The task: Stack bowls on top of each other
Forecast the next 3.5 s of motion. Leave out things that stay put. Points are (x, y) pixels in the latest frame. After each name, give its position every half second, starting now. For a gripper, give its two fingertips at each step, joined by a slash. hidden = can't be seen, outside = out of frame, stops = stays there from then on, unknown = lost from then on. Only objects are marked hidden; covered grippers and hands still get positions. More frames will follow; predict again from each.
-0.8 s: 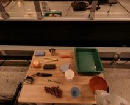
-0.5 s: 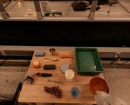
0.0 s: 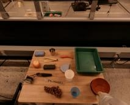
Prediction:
robot's right gripper: (99, 93)/(99, 92) (99, 94)/(99, 93) (98, 93)/(98, 92) (98, 93)/(98, 92) (98, 95)/(100, 89) (97, 100)/(102, 84) (96, 100)/(102, 84) (96, 99)/(101, 83)

